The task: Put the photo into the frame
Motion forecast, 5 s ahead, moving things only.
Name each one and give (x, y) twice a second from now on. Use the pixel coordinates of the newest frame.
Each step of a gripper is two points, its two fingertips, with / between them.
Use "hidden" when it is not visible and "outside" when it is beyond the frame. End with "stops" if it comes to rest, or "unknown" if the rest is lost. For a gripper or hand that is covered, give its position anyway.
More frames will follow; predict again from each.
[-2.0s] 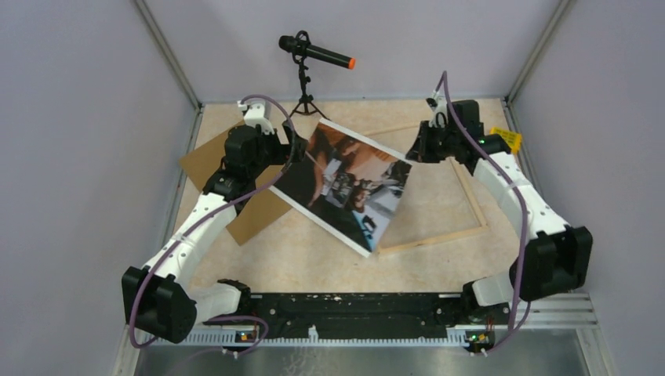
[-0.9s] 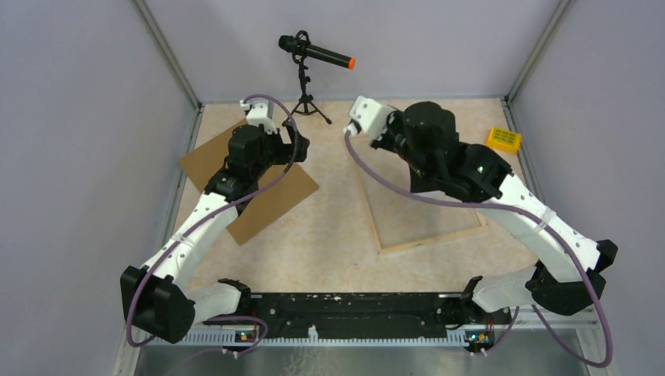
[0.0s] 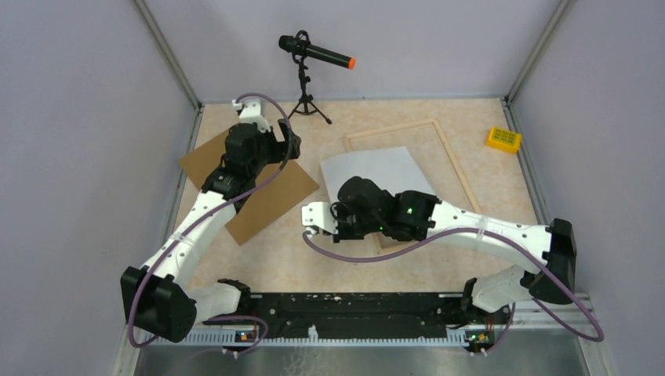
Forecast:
photo print with white back: (379, 193) (388, 189) (393, 189) (393, 189) (402, 187) (412, 184) stops
robot's left gripper: (269, 142)/(298, 138) (272, 142)/(300, 139) (273, 143)/(301, 139) (258, 147)/(287, 139) (257, 147)/(286, 139) (258, 147)/(287, 139) (259, 147)/(288, 139) (260, 147)/(289, 139) (265, 147)/(293, 140) (238, 205)/(256, 185) (248, 215)/(262, 193)
robot's right gripper: (334, 227)/(334, 226) (373, 215)/(373, 215) (359, 220)/(381, 201) (354, 213)/(373, 200) (366, 202)/(367, 202) (375, 191)/(375, 191) (371, 188)/(372, 188) (358, 193)/(379, 184) (328, 185)/(347, 186) (309, 184)/(323, 188) (309, 182)/(317, 186)

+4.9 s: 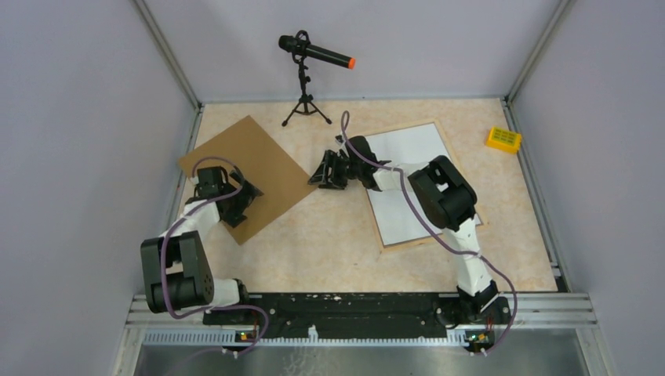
brown backing board: (247, 177) (242, 176) (240, 175) (278, 176) (336, 173) (391, 156) (440, 140) (441, 133) (435, 134) (428, 145) (427, 156)
robot's left gripper: (247, 216)/(262, 194) (252, 210)/(264, 188) (252, 208)/(264, 186) (257, 190)/(273, 176) (260, 176)/(277, 165) (266, 179)/(284, 170) (270, 185)/(287, 176) stops
robot's right gripper: (308, 183)/(318, 186) (306, 174)/(312, 178) (297, 172)/(299, 174) (306, 173)/(306, 173) (388, 143)/(388, 142) (422, 100)/(422, 100) (428, 86)/(428, 85) (412, 86)/(412, 86) (378, 127)/(378, 127) (366, 155)/(366, 155) (375, 168)/(375, 168)

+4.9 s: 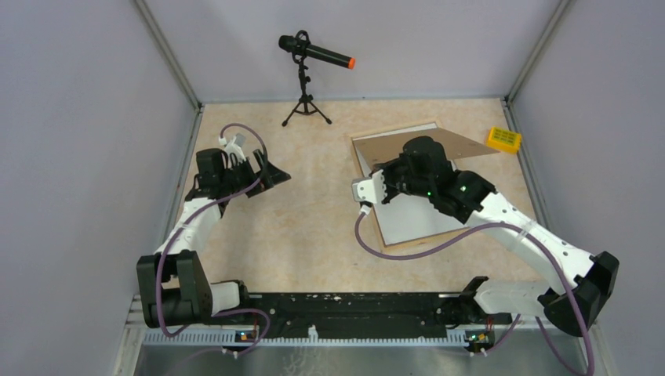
light wooden picture frame: (412, 183) (412, 183) (412, 183) (412, 183) (412, 183) (412, 183) (412, 183) (412, 183) (412, 183) (412, 183) (385, 182)
brown backing board: (427, 155) (423, 164) (418, 174) (415, 179) (412, 182) (412, 182) (412, 182) (412, 182) (412, 182) (412, 182) (385, 182)
robot's left gripper: (273, 184)/(289, 176) (273, 185)/(289, 176) (273, 185)/(289, 176) (274, 186)/(290, 177) (278, 190)/(293, 181) (282, 191)/(297, 183) (284, 192)/(298, 183) (284, 191)/(298, 182) (284, 191)/(298, 182) (306, 204)/(322, 199) (326, 216)/(342, 210)
robot's right gripper: (374, 166)/(374, 166) (378, 181)/(378, 181) (384, 222)/(381, 194) (371, 236)/(379, 203) (401, 204)/(430, 209) (453, 201)/(477, 222) (454, 207)/(476, 228) (456, 202)/(477, 223) (459, 198)/(484, 215) (460, 172)/(482, 187) (421, 190)/(443, 199)

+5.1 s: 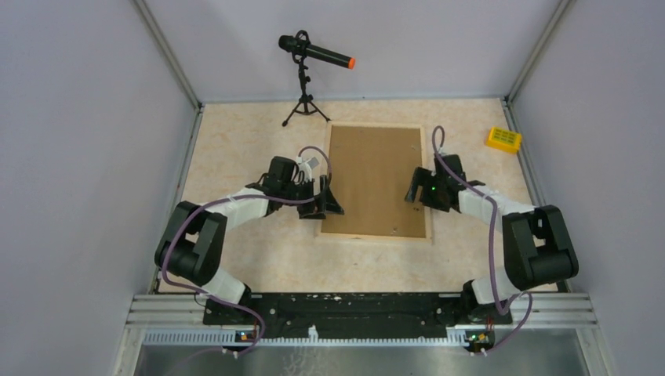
light wooden picture frame: (375, 182) (372, 182) (368, 183) (368, 182) (370, 184) (370, 184) (372, 184) (374, 185) (376, 190) (374, 197) (373, 199)
brown backing board: (375, 182) (372, 182) (368, 183) (368, 182) (370, 184) (370, 184) (372, 184) (374, 185) (376, 190) (374, 197) (373, 199)
robot's left gripper: (326, 216)/(343, 211) (314, 215)/(334, 211) (307, 219)/(329, 215) (310, 222)/(331, 218) (306, 204)/(329, 202) (310, 207)/(330, 209) (314, 208)/(326, 209) (315, 212)/(332, 212) (326, 223)/(344, 223) (309, 228)/(333, 229) (312, 204)/(335, 207)
robot's right gripper: (408, 198)/(430, 204) (407, 212)/(431, 214) (413, 211)/(421, 212) (420, 211)/(422, 212) (407, 204)/(432, 208) (413, 200)/(428, 203) (413, 202)/(424, 204) (405, 206)/(427, 209) (412, 205)/(433, 209) (411, 212)/(440, 218) (418, 177)/(439, 184)

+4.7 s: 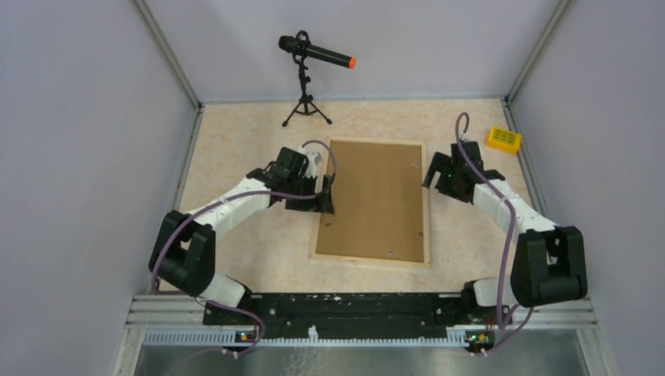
light wooden picture frame: (373, 199) (373, 199) (373, 199) (367, 196) (368, 196) (372, 194) (371, 188) (369, 186) (368, 187) (368, 192) (368, 200)
brown backing board: (373, 199) (373, 199) (373, 199) (367, 196) (368, 196) (372, 194) (371, 188) (369, 186) (368, 187) (368, 192) (368, 200)
robot's left gripper: (309, 210)/(333, 212) (310, 209)/(333, 210) (310, 209)/(333, 211) (309, 208)/(332, 209) (304, 237)/(327, 230) (315, 257)/(336, 246) (309, 227)/(331, 214) (295, 212)/(318, 205) (305, 219)/(325, 211) (302, 216)/(324, 208) (296, 213)/(320, 209)
robot's right gripper: (425, 184)/(450, 193) (415, 164)/(434, 170) (415, 163)/(429, 167) (423, 163)/(424, 163) (417, 173)/(429, 178) (425, 197)/(426, 197) (409, 220)/(410, 221) (389, 198)/(417, 203) (414, 163)/(438, 169) (420, 191)/(442, 197) (417, 182)/(438, 189)

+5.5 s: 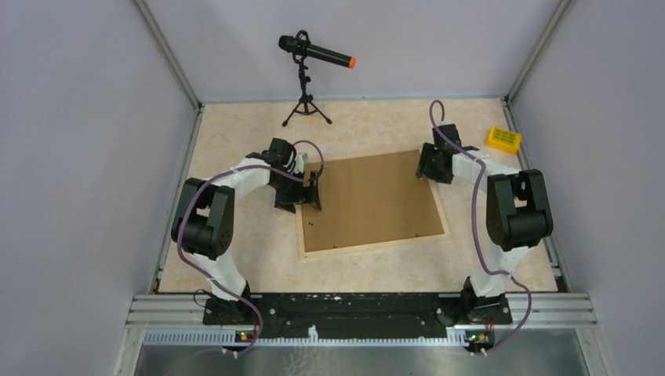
light wooden picture frame: (368, 200) (368, 200) (362, 203) (357, 206) (354, 208) (356, 208) (368, 208) (384, 192) (378, 191) stops
brown backing board: (368, 200) (368, 200) (362, 203) (357, 206) (354, 208) (356, 208) (368, 208) (384, 192) (378, 191) stops
robot's left gripper: (296, 211)/(320, 209) (295, 210)/(319, 207) (294, 209)/(318, 207) (288, 208)/(313, 207) (281, 196)/(307, 194) (310, 250)/(334, 246) (324, 255)/(348, 247) (335, 219)/(358, 212) (330, 221)/(352, 215) (325, 219)/(347, 212) (325, 220)/(347, 213)
robot's right gripper: (420, 176)/(436, 180) (425, 175)/(433, 177) (423, 179)/(434, 181) (412, 201)/(427, 206) (406, 177)/(432, 180) (390, 158)/(413, 162) (404, 168)/(425, 172) (423, 198)/(444, 202) (425, 206)/(438, 209) (430, 211)/(434, 211) (419, 216)/(436, 218)

